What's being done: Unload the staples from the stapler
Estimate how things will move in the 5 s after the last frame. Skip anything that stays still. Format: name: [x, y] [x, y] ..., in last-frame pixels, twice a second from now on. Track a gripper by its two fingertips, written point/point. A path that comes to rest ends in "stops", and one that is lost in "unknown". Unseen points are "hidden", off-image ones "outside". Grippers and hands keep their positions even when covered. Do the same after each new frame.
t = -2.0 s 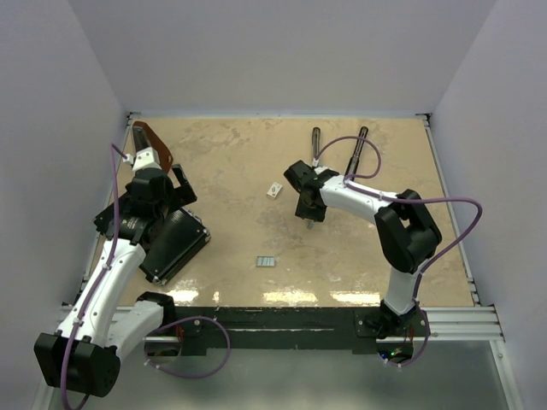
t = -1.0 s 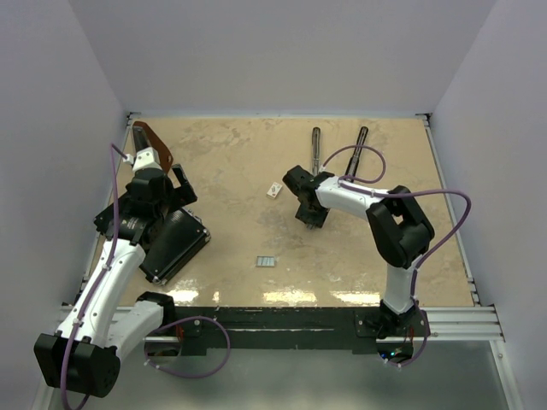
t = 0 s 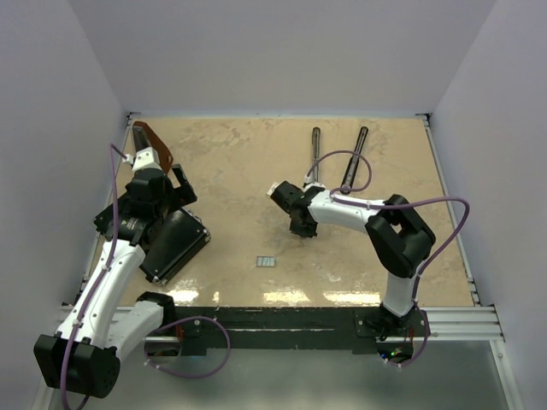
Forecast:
robot's right gripper: [302, 234]/[305, 235] [286, 249]/[289, 249] [275, 257]/[278, 257] [271, 258]/[274, 258] [270, 258]/[273, 258] [270, 259]/[273, 259] [269, 259]/[273, 259] [269, 259]/[274, 259] [266, 257]/[272, 257] [263, 240]/[263, 240] [271, 246]/[271, 246]

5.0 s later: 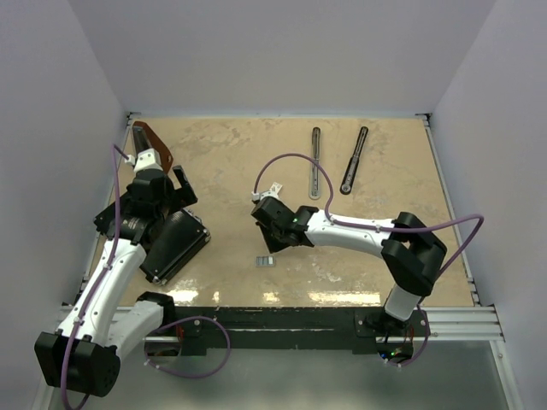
robot's right gripper: [271, 246]/[271, 246] [270, 253]/[270, 253] [270, 253]/[270, 253] [270, 253]/[270, 253] [270, 254]/[270, 254] [266, 214]/[287, 208] [261, 186]/[285, 177] [266, 184]/[287, 186] [264, 191]/[281, 192] [263, 191]/[280, 192] [264, 189]/[278, 189]

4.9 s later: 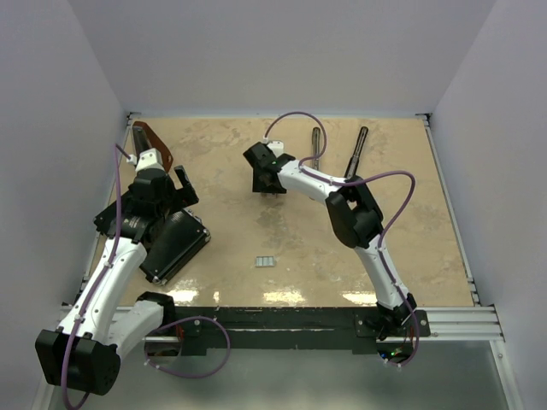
robot's left gripper: [163, 200]/[193, 190] [163, 200]/[193, 190] [163, 200]/[193, 190] [164, 201]/[194, 191] [164, 186]/[194, 175] [162, 188]/[193, 178] [184, 199]/[210, 195] [192, 196]/[217, 192] [194, 195]/[218, 191] [195, 201]/[218, 197] [204, 209]/[223, 207]
robot's right gripper: [262, 189]/[278, 189] [266, 189]/[277, 188] [269, 193]/[278, 192] [257, 207]/[266, 204] [239, 247]/[248, 240] [233, 260]/[248, 245] [250, 265]/[262, 247] [258, 267]/[269, 250] [261, 271]/[271, 254] [261, 274]/[268, 265] [261, 268]/[270, 260]

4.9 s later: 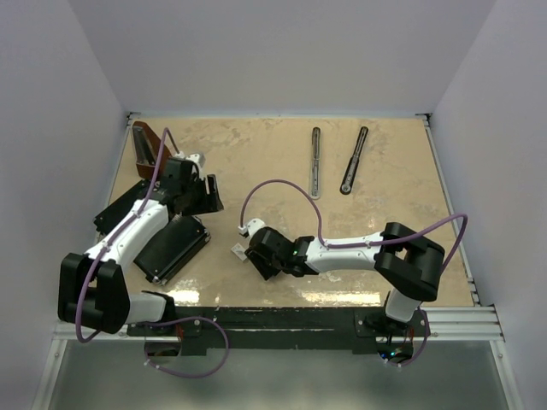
robot's left gripper: [203, 209]/[222, 207] [213, 219]/[230, 219] [215, 225]/[232, 224] [217, 228]/[234, 228] [219, 229]/[235, 229] [221, 232]/[235, 232] [223, 234]/[235, 234] [226, 239]/[237, 239] [228, 241]/[237, 241] stops
robot's right gripper: [260, 269]/[269, 260] [261, 265]/[273, 255] [261, 262]/[268, 257] [255, 272]/[262, 266] [255, 271]/[262, 266] [251, 270]/[257, 265] [250, 268]/[256, 263] [249, 267]/[255, 263] [247, 267]/[253, 263] [244, 266]/[250, 262] [243, 265]/[249, 261]

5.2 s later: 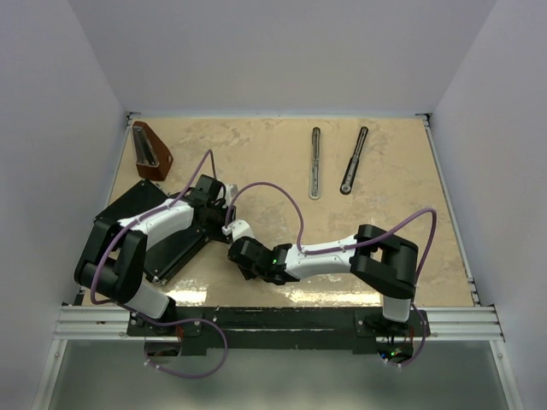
robot's right gripper: [243, 265]/[250, 260] [244, 263]/[250, 258] [245, 260]/[259, 250] [257, 263]/[270, 254] [259, 264]/[272, 256] [254, 258]/[267, 251] [249, 253]/[262, 247] [250, 249]/[264, 242] [258, 241]/[274, 236] stops

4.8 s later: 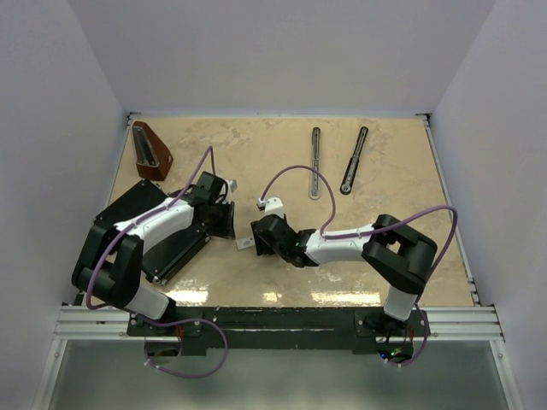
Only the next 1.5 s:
robot's left gripper: [230, 236]/[235, 237] [233, 229]/[237, 229] [200, 174]/[227, 185] [201, 178]/[228, 190]
robot's right gripper: [257, 243]/[271, 238] [264, 241]/[280, 236] [280, 203]/[310, 197] [278, 199]/[307, 192]

